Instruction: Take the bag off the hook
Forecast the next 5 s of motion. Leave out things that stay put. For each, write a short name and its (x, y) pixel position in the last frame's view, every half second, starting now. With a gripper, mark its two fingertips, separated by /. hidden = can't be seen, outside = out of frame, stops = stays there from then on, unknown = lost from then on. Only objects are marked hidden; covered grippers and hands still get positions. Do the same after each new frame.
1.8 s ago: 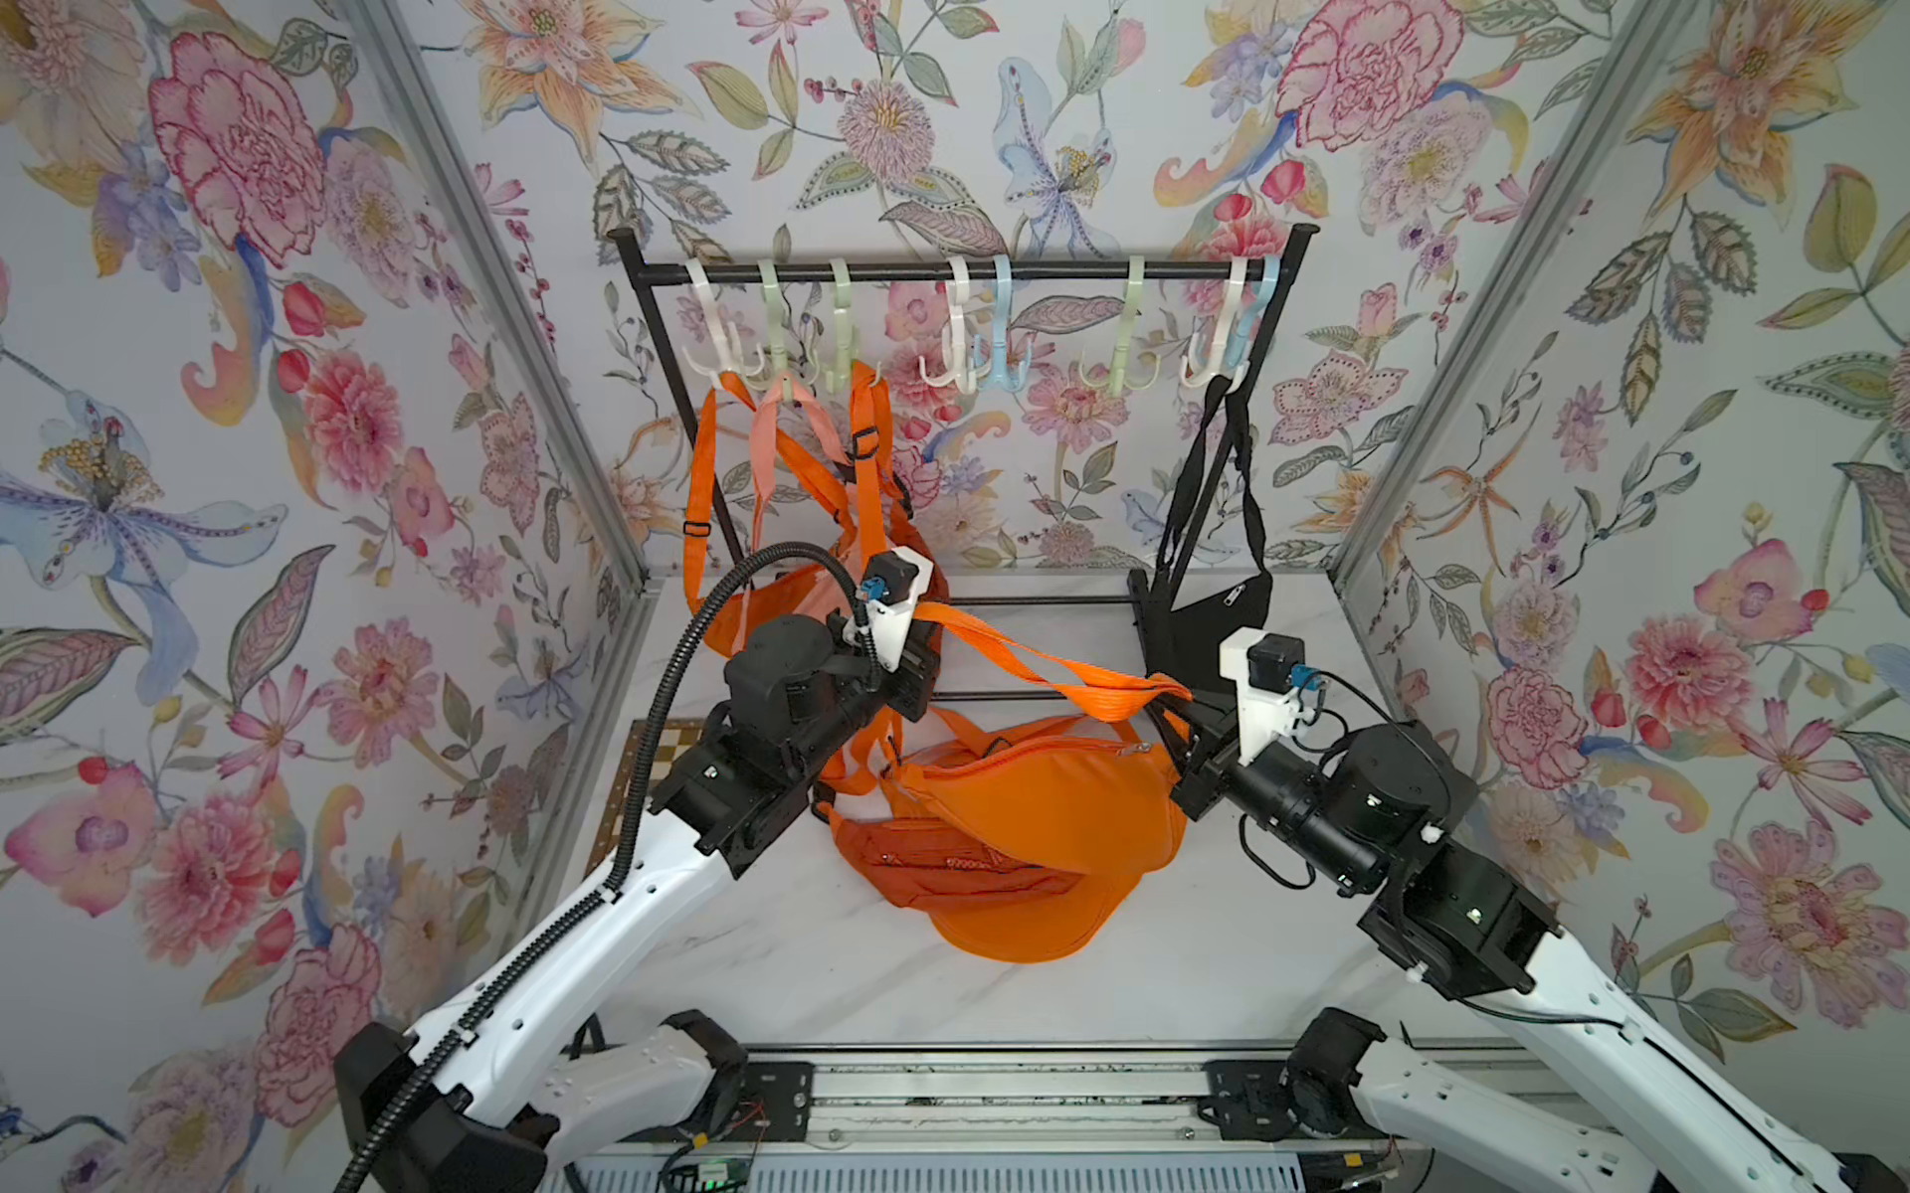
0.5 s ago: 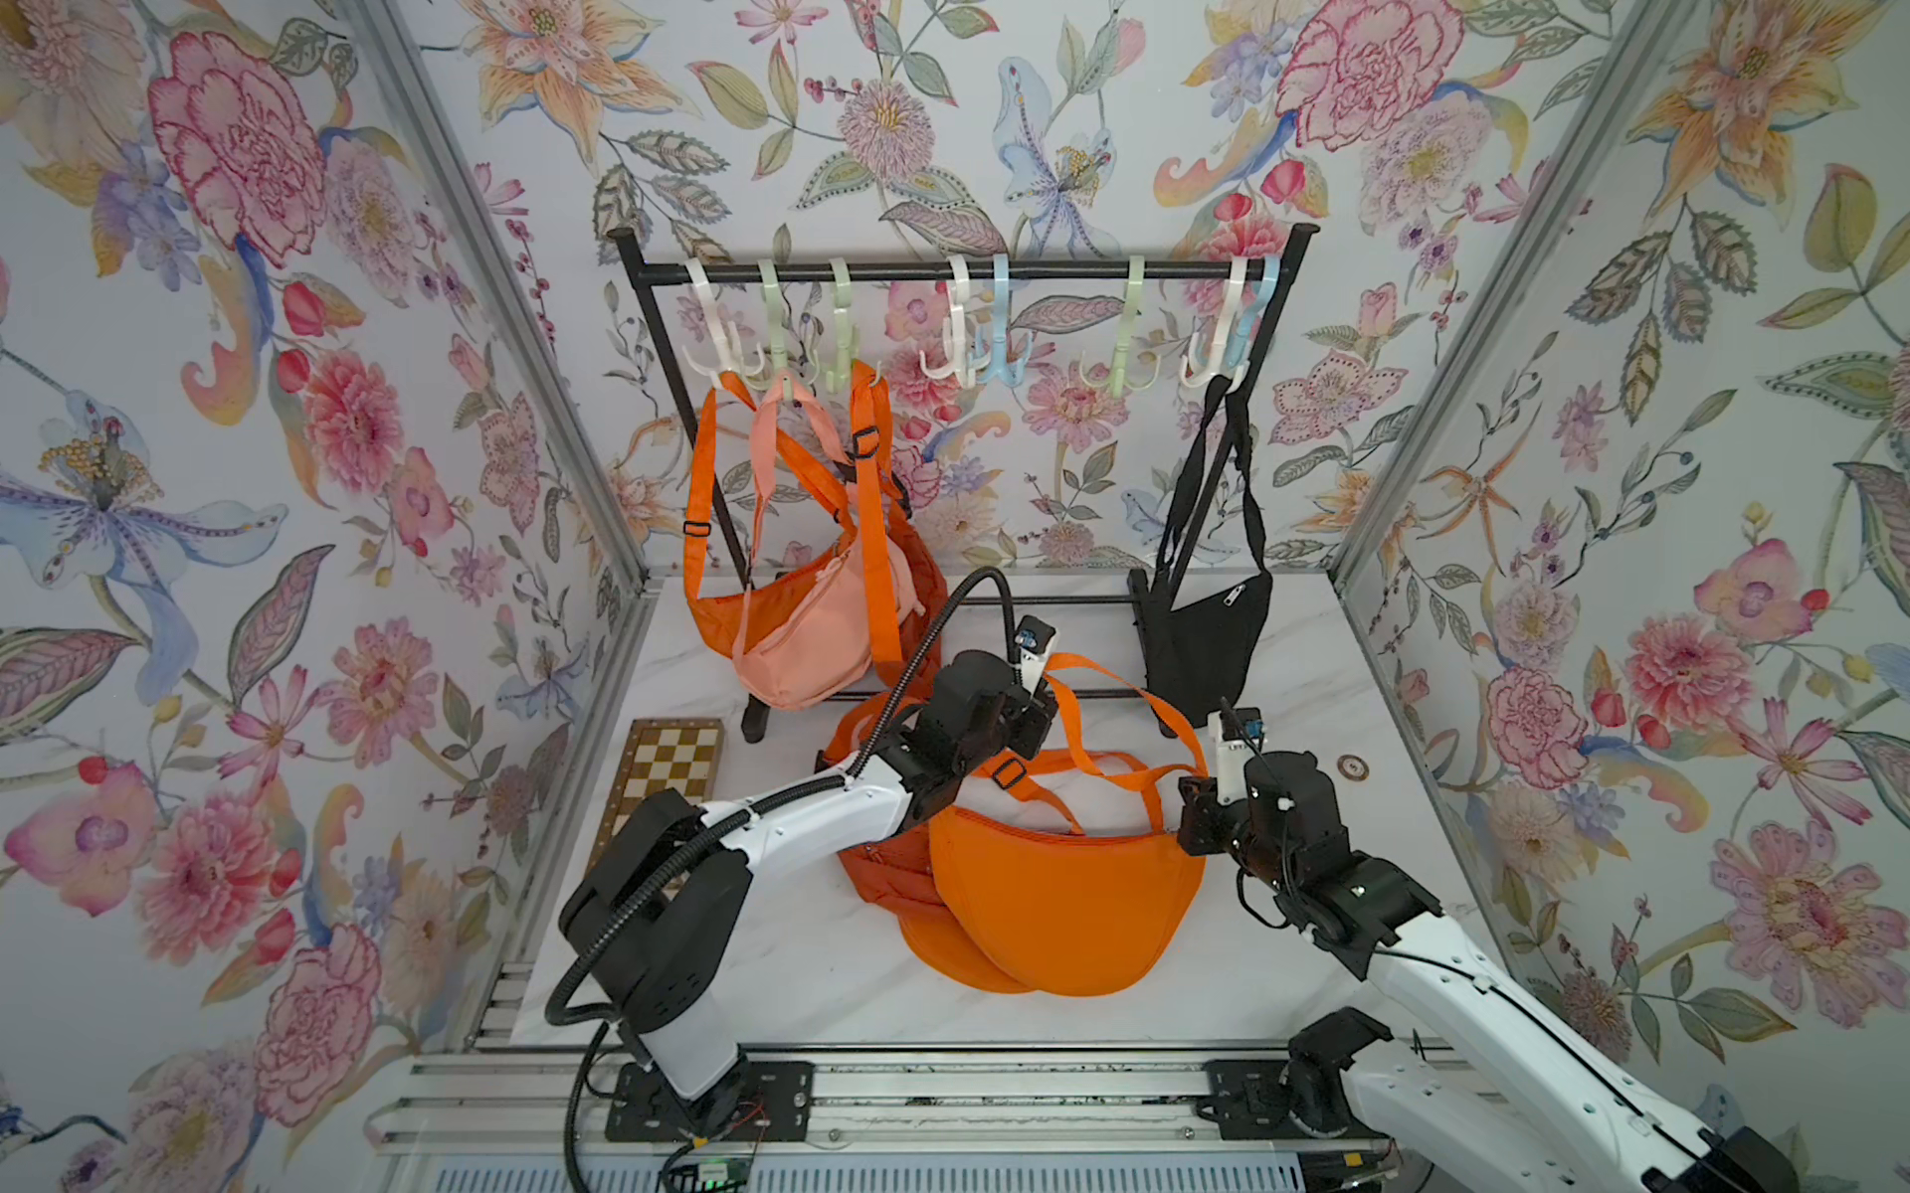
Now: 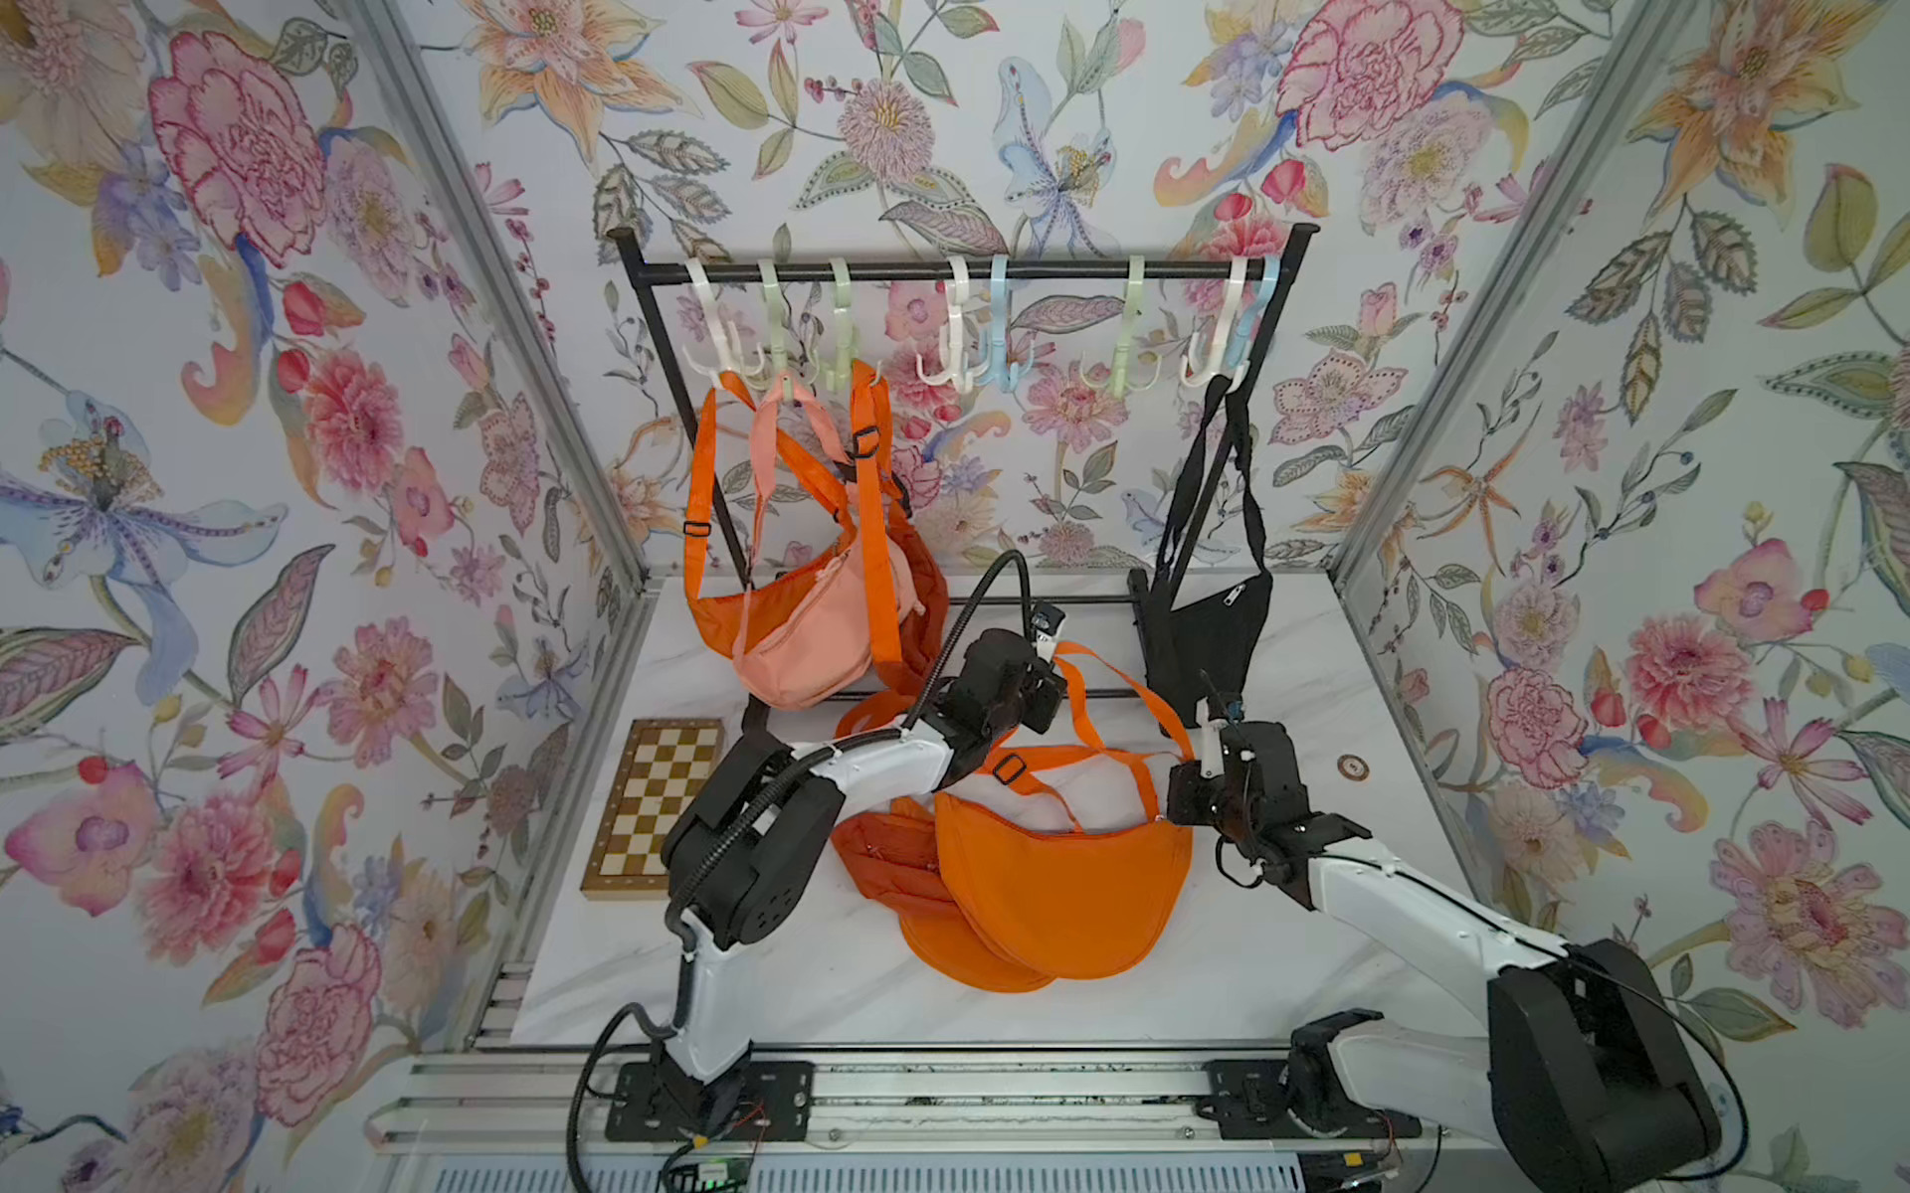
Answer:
robot's left gripper: (1056, 669)/(1057, 669) (1029, 669)/(1063, 681) (1019, 642)/(1081, 672) (1015, 692)/(1071, 727) (1015, 706)/(1067, 742) (901, 593)/(962, 607) (826, 508)/(878, 508) (868, 512)/(904, 513) (886, 524)/(887, 524) (849, 511)/(849, 511) (863, 494)/(863, 494)
robot's right gripper: (1171, 773)/(1178, 774) (1144, 761)/(1189, 766) (1154, 724)/(1208, 729) (1149, 721)/(1204, 723) (1146, 722)/(1202, 723) (1119, 725)/(1170, 721) (1094, 716)/(1143, 707) (1082, 712)/(1130, 702) (1055, 712)/(1102, 698) (974, 616)/(1015, 593) (919, 548)/(954, 528)

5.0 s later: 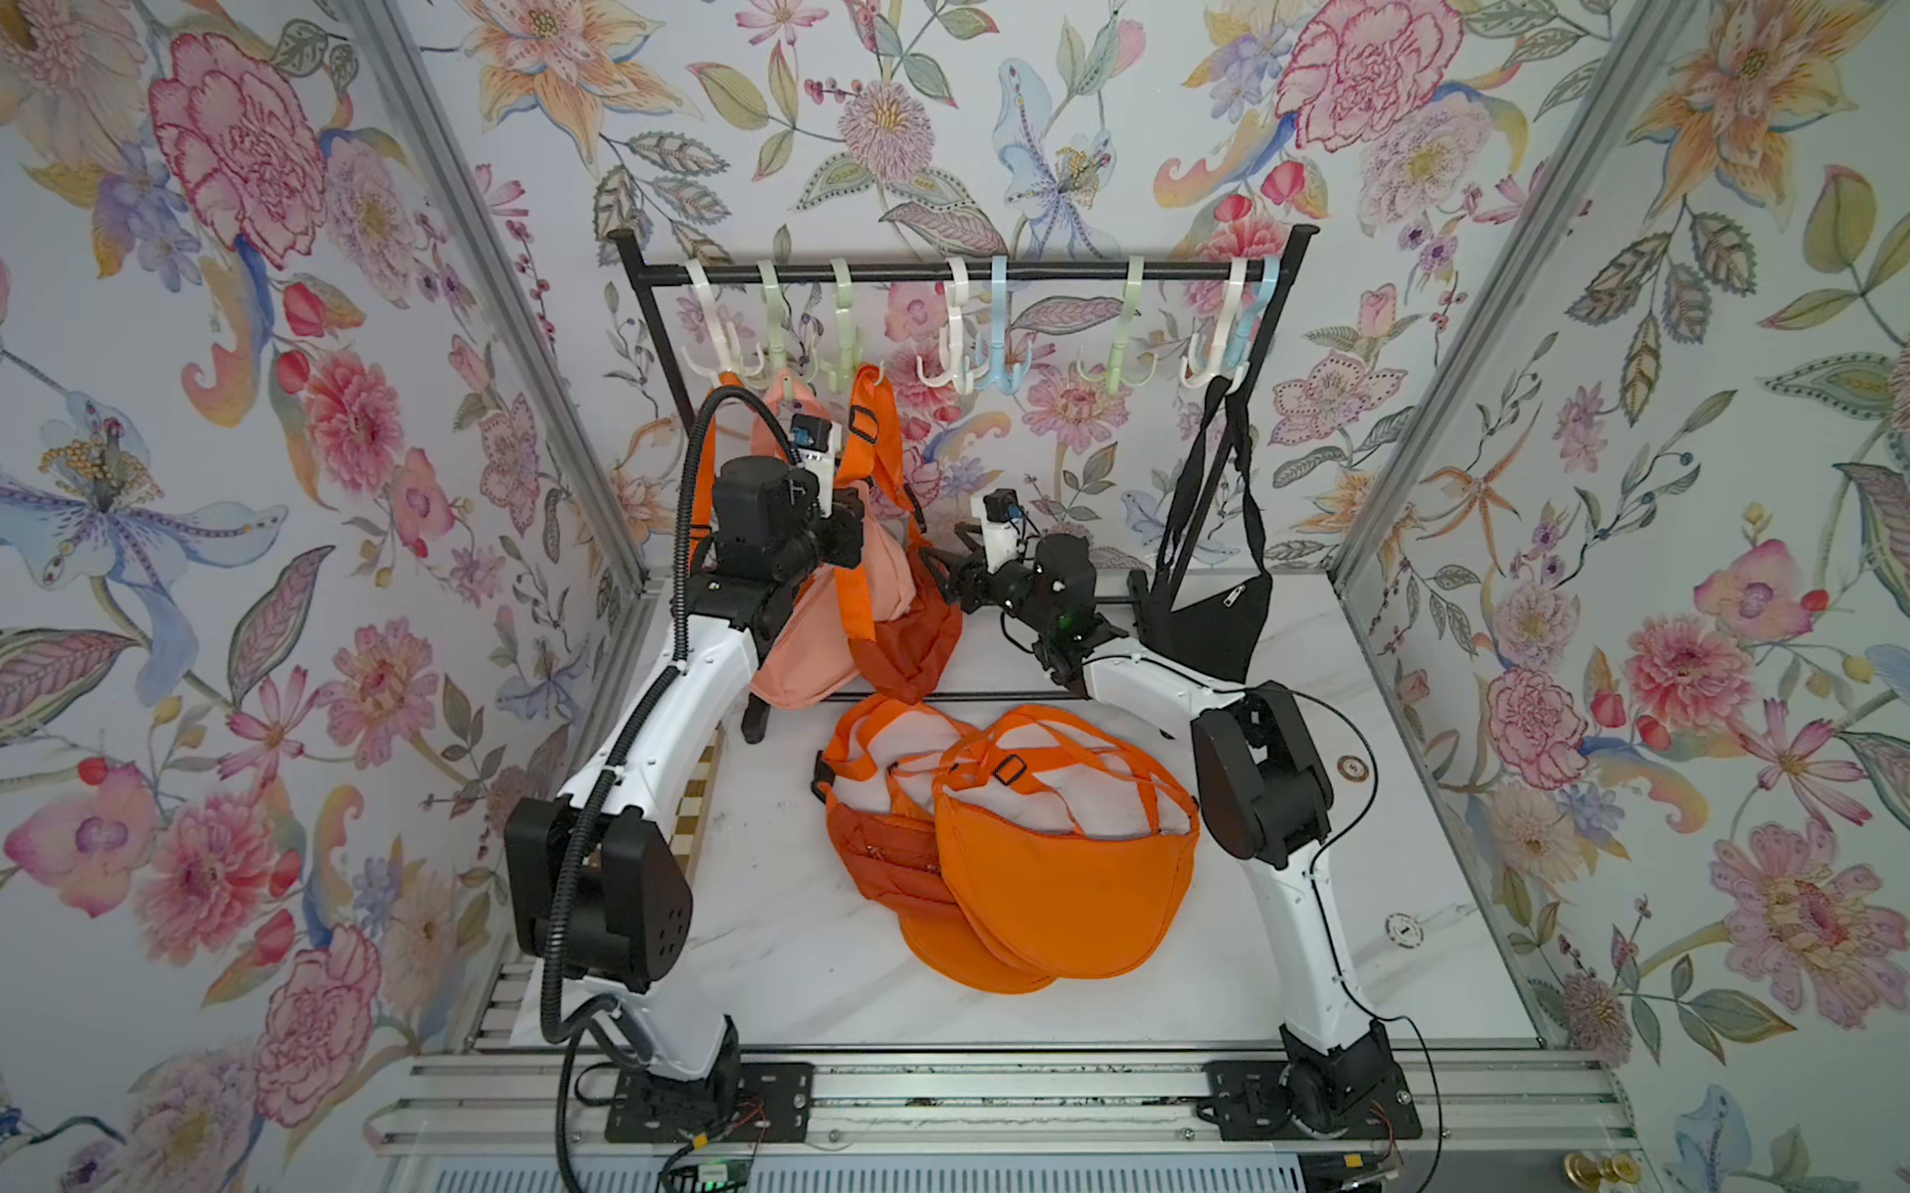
robot's left gripper: (863, 494)/(863, 494) (862, 486)/(863, 486) (862, 492)/(863, 492) (851, 486)/(851, 486) (826, 441)/(826, 441) (825, 438)/(825, 438) (828, 444)/(829, 444) (829, 446)/(830, 446) (829, 447)/(830, 447) stops
robot's right gripper: (919, 548)/(954, 528) (903, 538)/(932, 524) (915, 530)/(916, 529) (929, 521)/(930, 521) (940, 514)/(942, 513) (901, 548)/(931, 526) (915, 580)/(957, 546) (954, 623)/(997, 589) (939, 576)/(980, 544) (877, 499)/(921, 468) (880, 500)/(911, 481)

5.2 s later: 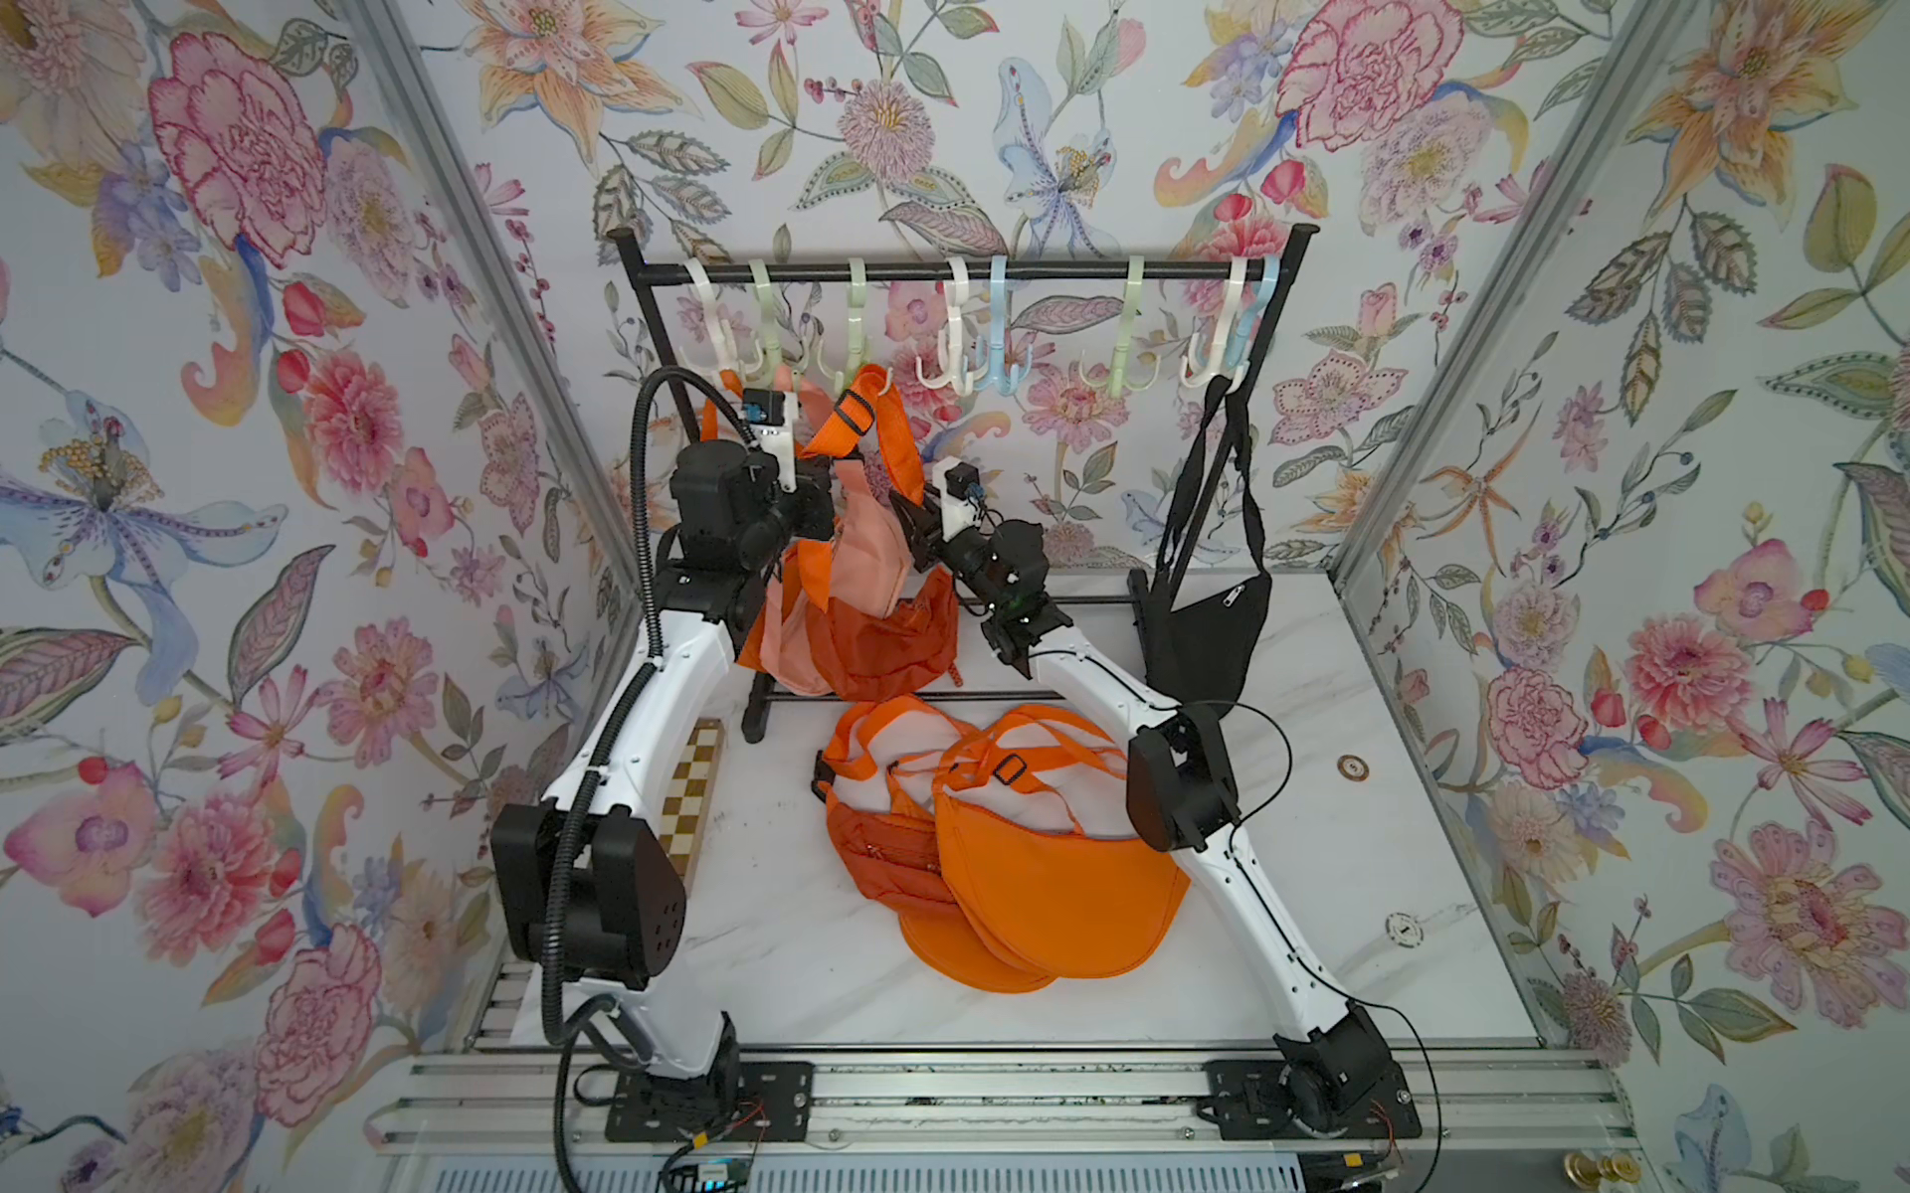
dark orange waist bag: (877, 602) (880, 602) (880, 602) (873, 595) (864, 599) (903, 648) (994, 716) (1026, 809) stops
robot's left gripper: (834, 461)/(834, 461) (834, 462)/(834, 462) (834, 463)/(834, 463) (826, 406)/(827, 406) (820, 403)/(821, 403) (819, 441)/(820, 441) (919, 590)/(920, 591) (943, 621)/(943, 621) (970, 677)/(970, 677) (985, 698)/(985, 698) (968, 695)/(971, 695)
robot's right gripper: (889, 492)/(907, 480) (888, 444)/(915, 429) (899, 444)/(900, 443) (907, 419)/(909, 418) (918, 431)/(919, 430) (1002, 438)/(1004, 436) (1112, 547)/(1114, 545) (1163, 617)/(1165, 615) (1140, 653)/(1142, 652) (1111, 672)/(1113, 672) (1098, 697)/(1108, 695)

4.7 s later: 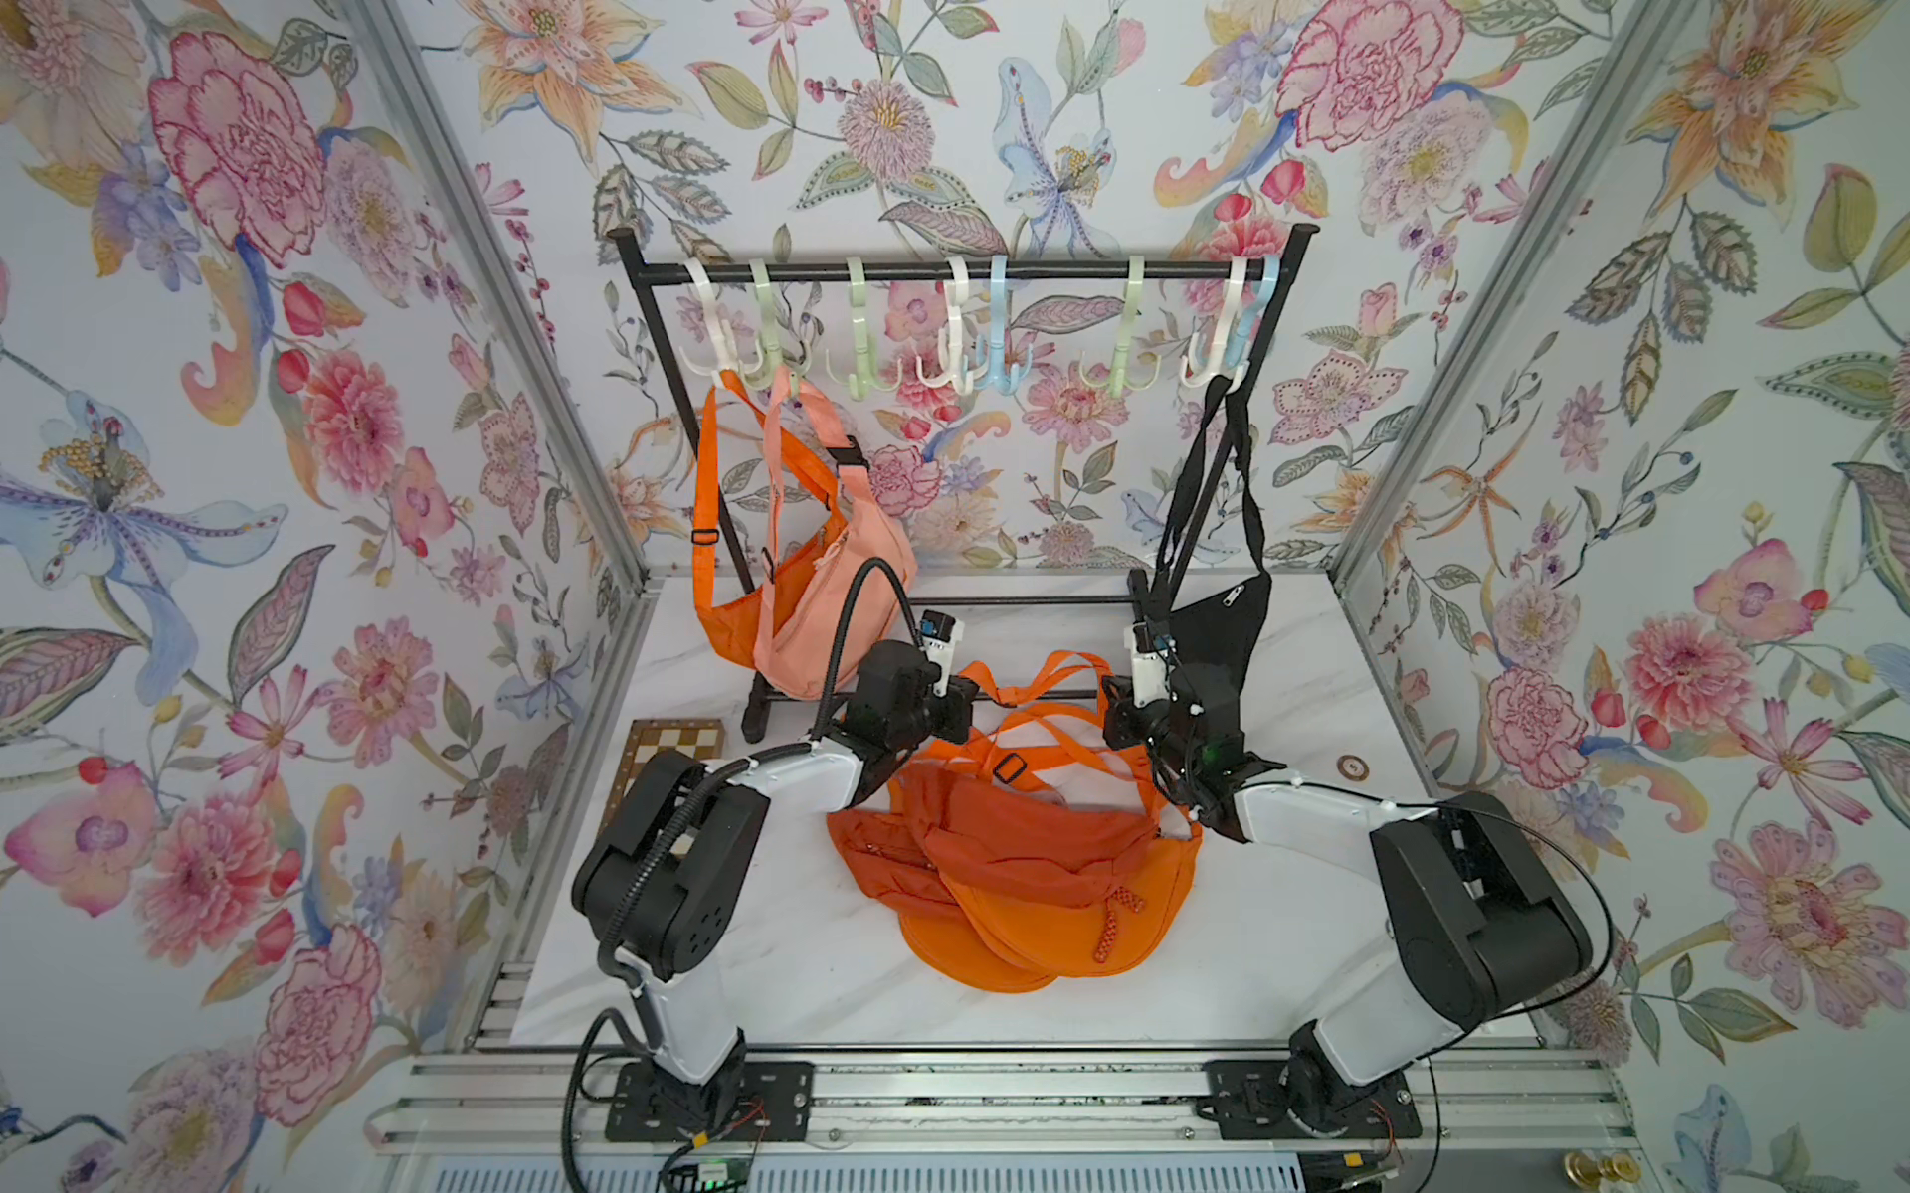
pink waist bag: (833, 588) (833, 588) (833, 588) (833, 588) (833, 588) (833, 588) (840, 584) (873, 571) (954, 557) (952, 569) (910, 579)
green plastic hook: (770, 334) (770, 334) (770, 334) (770, 334) (770, 334) (770, 334) (786, 333) (835, 331) (912, 331) (938, 331) (913, 331)
green plastic hook: (865, 331) (865, 331) (865, 331) (865, 331) (865, 331) (865, 331) (868, 331) (889, 330) (954, 328) (975, 328) (973, 328)
white plastic hook: (955, 331) (955, 331) (955, 331) (955, 331) (955, 331) (955, 331) (955, 331) (960, 330) (986, 325) (1014, 326) (1012, 328)
blue plastic hook: (1000, 331) (1000, 331) (1000, 331) (1000, 331) (1000, 331) (1000, 331) (1000, 331) (1001, 331) (1016, 330) (1047, 328) (1047, 328)
robot's left gripper: (981, 689)/(981, 689) (962, 694)/(975, 695) (945, 664)/(978, 666) (881, 648)/(924, 651) (790, 575)/(839, 567) (732, 474)/(782, 464) (790, 453)/(790, 453) (874, 442)/(875, 442) (975, 438)/(976, 438) (953, 458)/(954, 458) (908, 447)/(908, 447)
robot's right gripper: (1104, 681)/(1107, 680) (1090, 700)/(1113, 696) (1094, 658)/(1127, 651) (1097, 646)/(1128, 633) (1050, 629)/(1078, 615) (1036, 611)/(1061, 597) (1030, 615)/(1054, 602) (1026, 619)/(1050, 606) (1043, 611)/(1066, 599) (995, 557)/(1015, 543) (957, 483)/(980, 467)

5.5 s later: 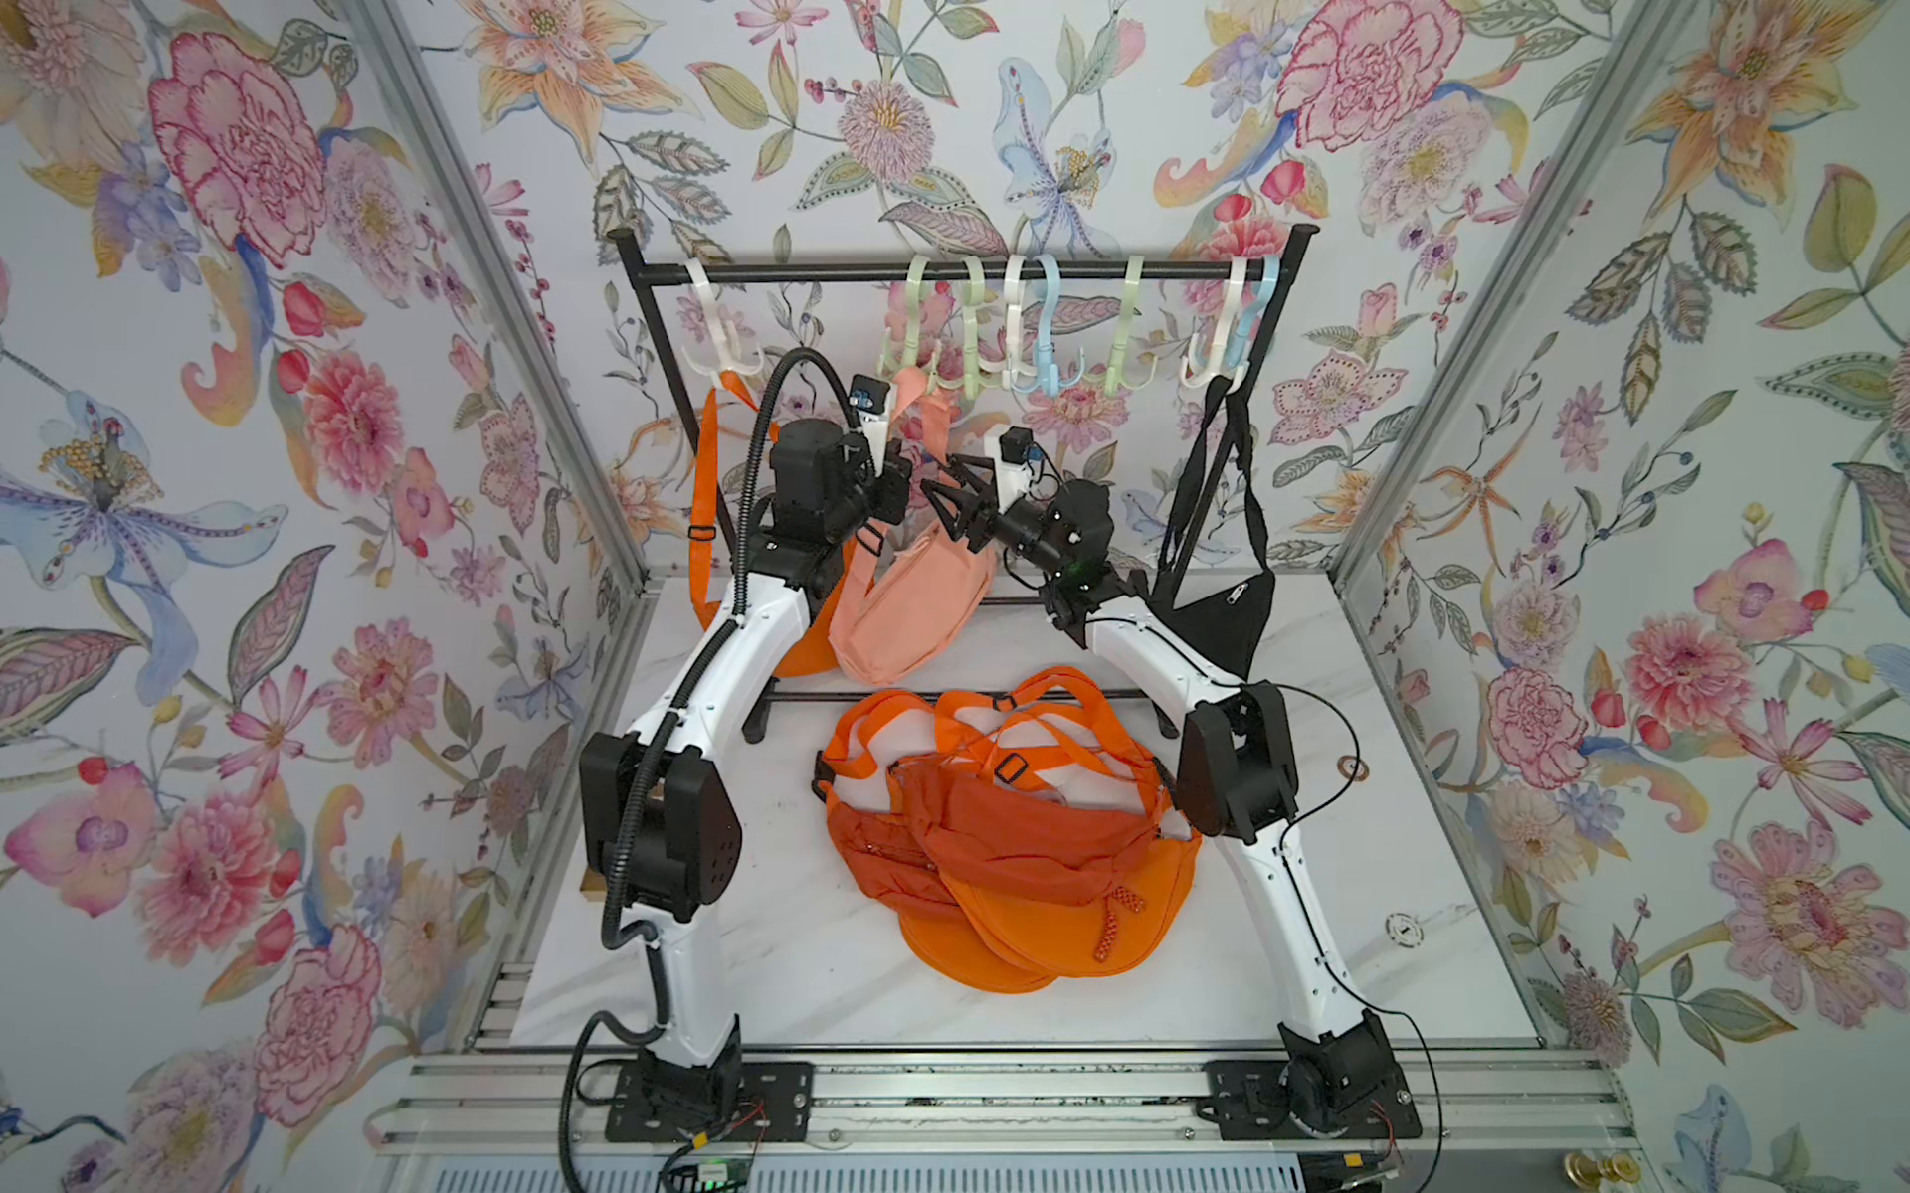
pink waist bag: (907, 582) (922, 582) (897, 590) (912, 563) (886, 558) (918, 549) (910, 552) (910, 582) (921, 642) (957, 743) (979, 806)
green plastic hook: (973, 328) (973, 328) (973, 328) (978, 328) (979, 328) (989, 327) (1015, 324) stops
white plastic hook: (1012, 328) (1012, 328) (1012, 328) (1012, 328) (1013, 328) (1026, 327) (1057, 326) stops
robot's left gripper: (906, 446)/(907, 446) (908, 446)/(909, 446) (909, 445)/(909, 445) (885, 400)/(886, 400) (879, 355)/(879, 356) (890, 375)/(890, 375) (900, 377)/(900, 377) (870, 399)/(871, 399) (887, 424)/(888, 424) (949, 564)/(949, 564) (954, 652)/(955, 652)
robot's right gripper: (923, 480)/(951, 456) (929, 423)/(955, 403) (924, 434)/(925, 433) (935, 409)/(936, 408) (939, 406)/(940, 405) (966, 387)/(967, 386) (947, 391)/(949, 390) (956, 422)/(957, 421) (995, 484)/(997, 482) (1063, 600)/(1065, 598) (1085, 692)/(1087, 690)

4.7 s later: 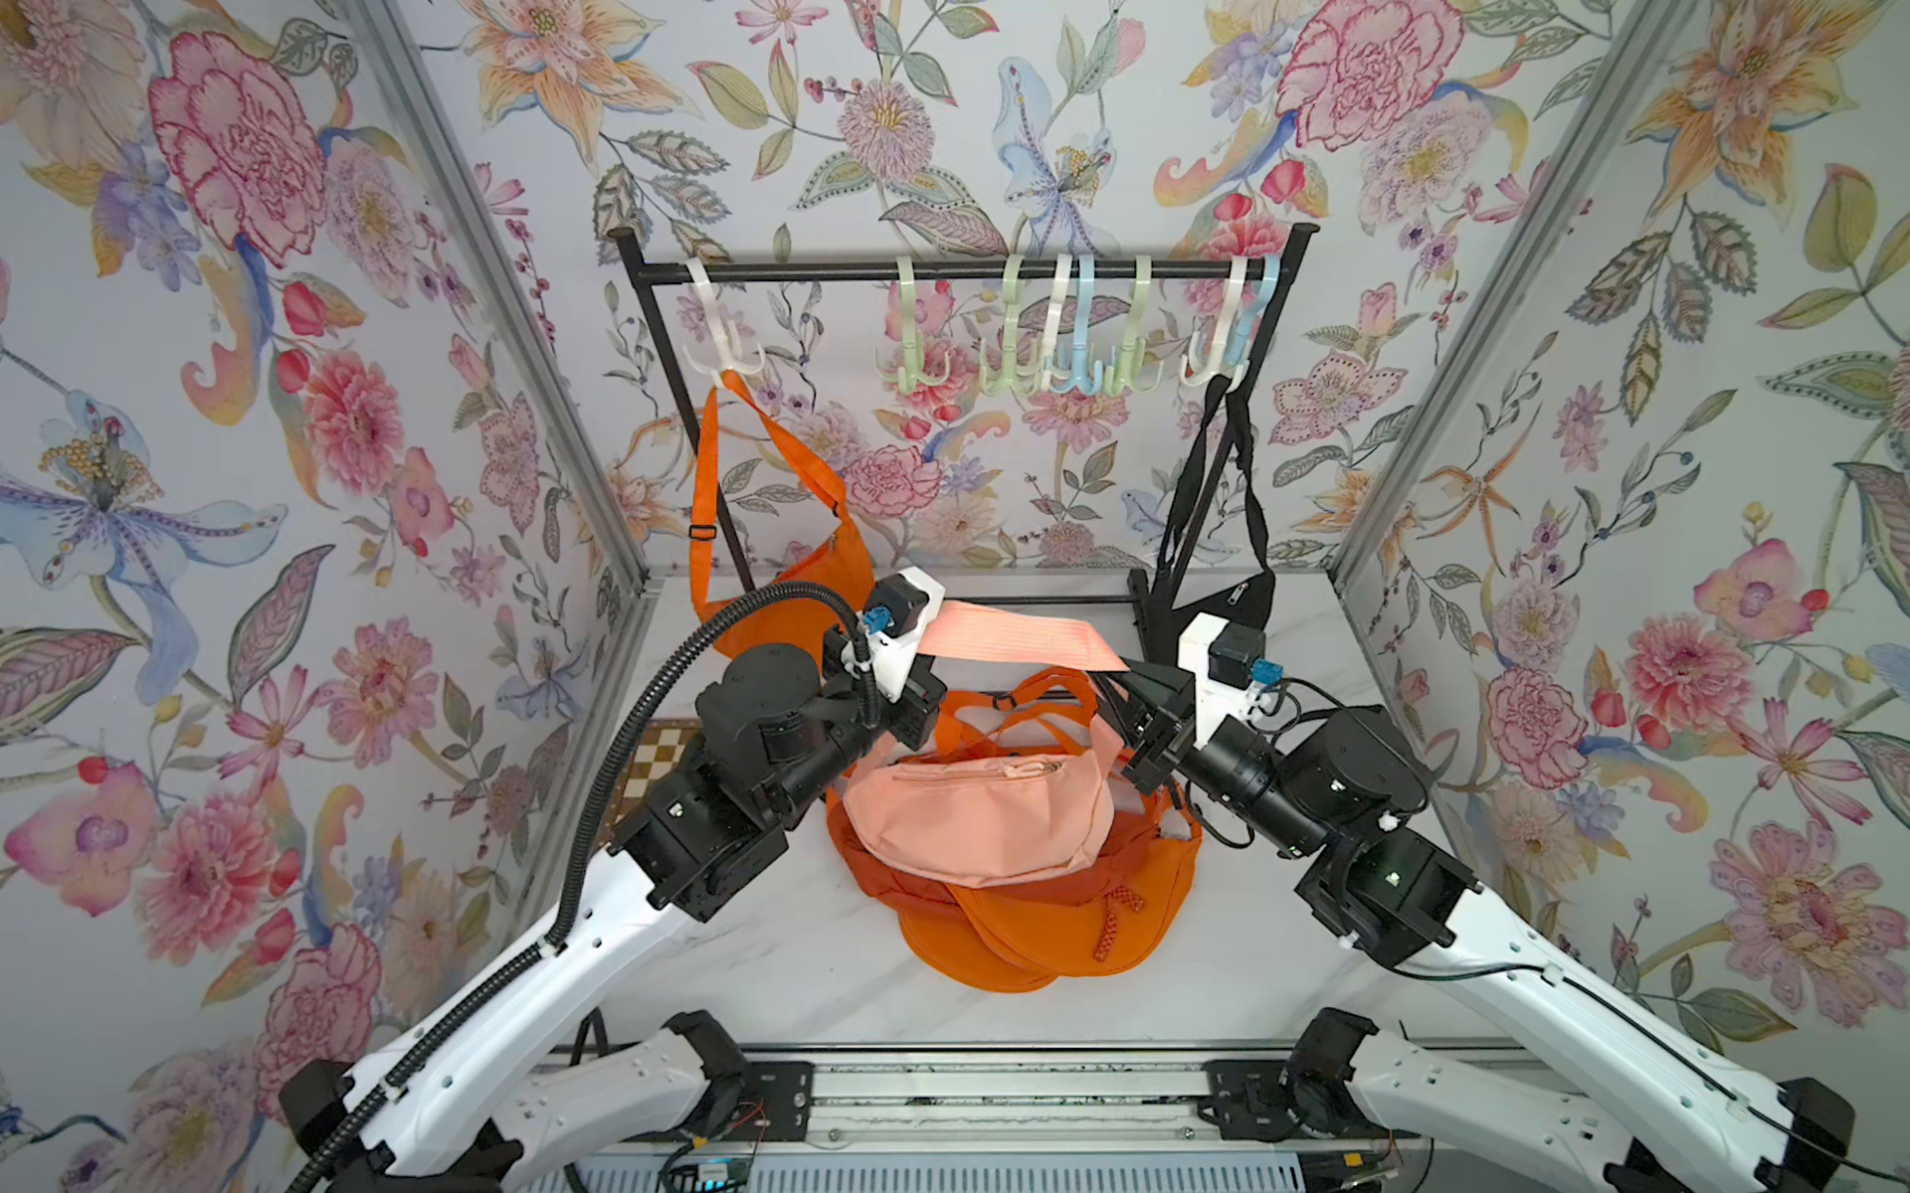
pink waist bag: (982, 790) (976, 820) (952, 871) (941, 895) (937, 901) (935, 891) (936, 874) (931, 879) (919, 897) (892, 882) (877, 856)
robot's left gripper: (963, 623)/(963, 623) (938, 638)/(938, 639) (907, 670)/(908, 670) (898, 672)/(899, 673) (905, 678)/(906, 678) (910, 657)/(910, 657) (907, 633)/(908, 633) (901, 668)/(901, 668) (882, 704)/(883, 704) (856, 624)/(856, 624) (827, 599)/(828, 599)
robot's right gripper: (1088, 657)/(1089, 656) (1069, 716)/(1070, 714) (1051, 742)/(1052, 740) (1038, 723)/(1039, 721) (1035, 717)/(1037, 716) (1026, 706)/(1027, 706) (1010, 698)/(1011, 698) (1005, 711)/(1006, 710) (983, 744)/(984, 744) (948, 730)/(949, 730) (942, 707)/(943, 706)

